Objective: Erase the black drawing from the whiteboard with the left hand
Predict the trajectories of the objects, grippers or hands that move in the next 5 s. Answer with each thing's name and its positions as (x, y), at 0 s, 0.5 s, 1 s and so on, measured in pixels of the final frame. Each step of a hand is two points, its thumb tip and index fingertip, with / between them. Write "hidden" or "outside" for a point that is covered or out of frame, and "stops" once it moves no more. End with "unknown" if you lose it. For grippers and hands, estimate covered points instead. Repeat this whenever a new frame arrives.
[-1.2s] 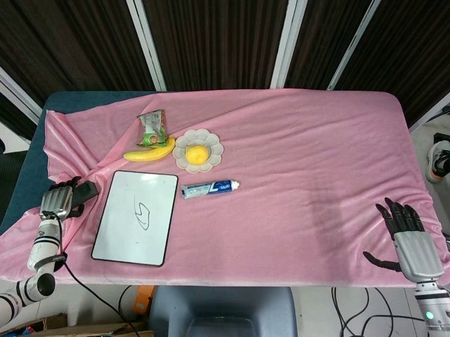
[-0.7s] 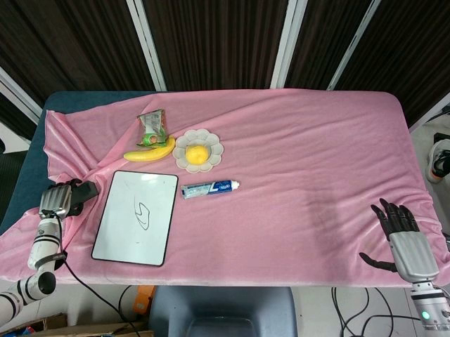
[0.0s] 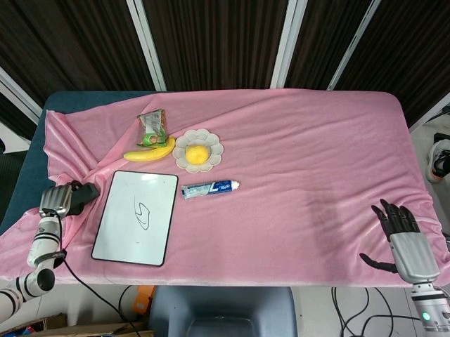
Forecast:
black whiteboard eraser: (84, 194) (90, 194) (111, 217) (132, 232) (141, 223) (140, 208) (139, 197) (146, 210) (148, 229) (121, 217) (77, 185)
left robot hand: (84, 203)/(82, 185) (88, 203)/(87, 184) (108, 227)/(110, 207) (128, 242)/(134, 221) (139, 232)/(143, 212) (137, 217)/(140, 197) (136, 206)/(138, 187) (143, 219)/(146, 200) (144, 238)/(150, 218) (118, 226)/(121, 206) (75, 195)/(72, 176)

